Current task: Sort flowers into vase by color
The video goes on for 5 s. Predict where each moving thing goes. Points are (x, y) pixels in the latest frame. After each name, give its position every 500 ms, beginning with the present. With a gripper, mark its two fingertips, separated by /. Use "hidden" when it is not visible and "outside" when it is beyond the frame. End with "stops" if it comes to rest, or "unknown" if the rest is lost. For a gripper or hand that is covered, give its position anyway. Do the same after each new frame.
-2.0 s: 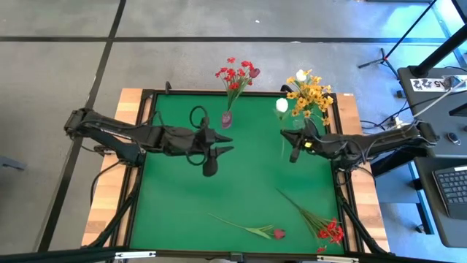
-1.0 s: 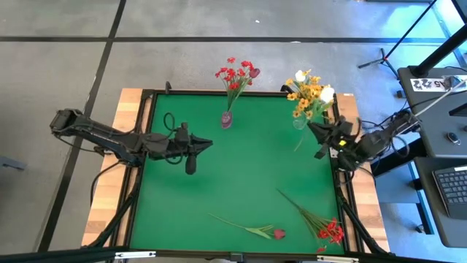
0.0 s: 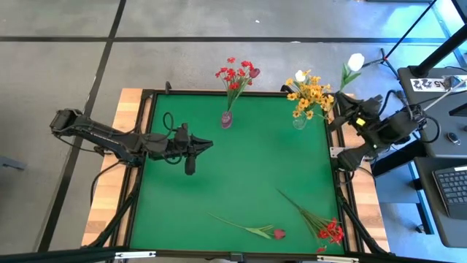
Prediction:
white tulip: (346, 79) (336, 85) (326, 89) (319, 88) (330, 81) (357, 63) (345, 61) (324, 64) (320, 75) (318, 84) (317, 86)
robot's right gripper: (335, 94)/(336, 93) (328, 98)/(329, 98) (325, 99)/(325, 99) (318, 99)/(318, 99) (314, 93)/(314, 93) (344, 70)/(344, 70) (345, 71)/(345, 71) (322, 78)/(322, 78) (315, 87)/(315, 87) (313, 93)/(313, 92) (319, 90)/(319, 90)

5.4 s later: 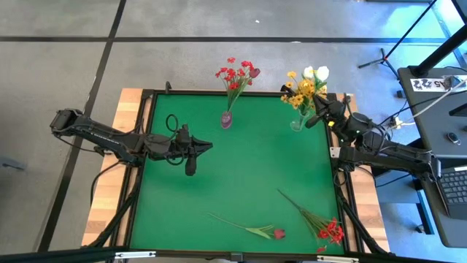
white tulip: (316, 87) (312, 91) (312, 101) (315, 108) stops
robot's left gripper: (212, 145)/(213, 146) (212, 145)/(213, 146) (212, 145)/(213, 146) (212, 145)/(213, 146) (212, 145)/(212, 146) (213, 146)/(214, 148) (217, 151)/(217, 152) (217, 149)/(218, 150) (217, 149)/(218, 151) (217, 152)/(218, 154) (218, 159)/(218, 160)
robot's right gripper: (313, 94)/(313, 94) (311, 101)/(311, 101) (307, 106)/(311, 104) (302, 113)/(310, 109) (308, 115)/(316, 110) (313, 127)/(319, 122) (313, 134)/(319, 129) (307, 129)/(309, 121) (281, 162)/(283, 149) (286, 201)/(289, 189) (290, 211)/(293, 201)

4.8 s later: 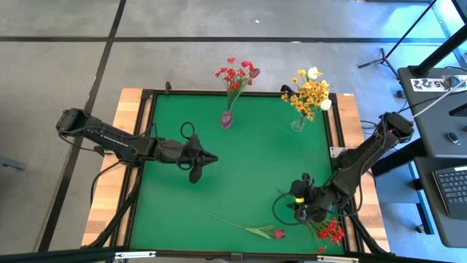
bunch of red flowers: (320, 224) (320, 224) (320, 224) (320, 224) (307, 211) (290, 195) (276, 182) (275, 177) stops
robot's left gripper: (218, 159)/(218, 160) (218, 159)/(218, 160) (218, 159)/(218, 160) (218, 158)/(218, 159) (218, 158)/(219, 159) (222, 157)/(222, 159) (241, 162)/(241, 168) (246, 169)/(246, 174) (244, 170)/(244, 175) (244, 170)/(244, 175) (244, 175)/(244, 180)
robot's right gripper: (286, 206)/(289, 195) (290, 211)/(294, 201) (300, 214)/(305, 204) (301, 214)/(304, 208) (299, 205)/(299, 205) (273, 191)/(273, 190) (261, 175)/(261, 174) stops

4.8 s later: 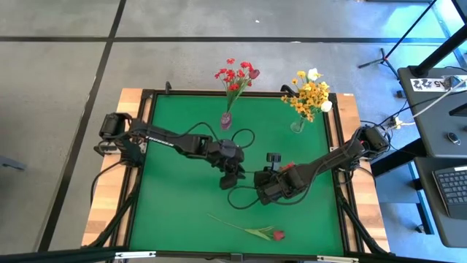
bunch of red flowers: (274, 175) (274, 176) (274, 176) (274, 175) (274, 175) (274, 175) (275, 175) (276, 171) (282, 155) (302, 129) (310, 166)
robot's left gripper: (244, 173)/(244, 178) (246, 174)/(246, 179) (247, 167)/(248, 172) (246, 169)/(246, 174) (245, 175)/(245, 180) (246, 169)/(246, 175) (246, 172)/(246, 172) (242, 170)/(242, 171) (236, 158)/(236, 158) (236, 145)/(236, 145) (238, 160)/(238, 160)
robot's right gripper: (261, 174)/(261, 173) (261, 175)/(261, 174) (261, 175)/(261, 174) (261, 174)/(261, 173) (261, 173)/(261, 172) (261, 173)/(261, 172) (261, 173)/(261, 172) (268, 177)/(269, 174) (276, 176)/(279, 168) (291, 190)/(296, 181) (265, 183)/(269, 175)

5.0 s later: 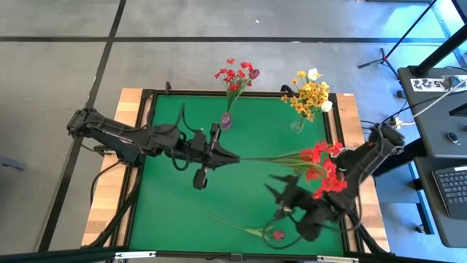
bunch of red flowers: (310, 166) (310, 165) (314, 172) (314, 178) (313, 177) (304, 175) (293, 173) (282, 171) (274, 167) (271, 165) (271, 164)
robot's left gripper: (238, 160)/(238, 160) (238, 159)/(238, 160) (246, 165)/(246, 166) (251, 171)/(251, 171) (251, 169)/(251, 169) (249, 166)/(248, 171) (243, 160)/(243, 170) (251, 159)/(251, 169) (251, 160)/(251, 170) (250, 158)/(250, 168) (250, 163)/(250, 164)
robot's right gripper: (265, 183)/(269, 175) (247, 188)/(249, 179) (269, 176)/(269, 166) (271, 177)/(271, 167) (270, 172)/(270, 169) (265, 164)/(265, 164) (261, 160)/(261, 159) (252, 163)/(253, 162) (245, 162)/(245, 161) stops

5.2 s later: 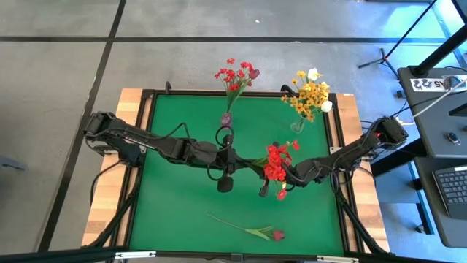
bunch of red flowers: (271, 164) (261, 145) (251, 126) (237, 105) (225, 95) (230, 82) (232, 82) (234, 84) (236, 88) (236, 91) (236, 92)
robot's left gripper: (250, 163)/(250, 164) (246, 157)/(246, 157) (236, 141)/(236, 141) (231, 125)/(231, 125) (224, 111)/(224, 111) (228, 101)/(228, 101) (229, 101)/(229, 101) (230, 102)/(230, 102) (231, 107)/(231, 108) (227, 109)/(229, 112) (221, 113)/(224, 120)
robot's right gripper: (244, 164)/(244, 163) (245, 167)/(248, 156) (260, 174)/(266, 158) (264, 178)/(271, 162) (260, 179)/(266, 164) (259, 175)/(265, 161) stops

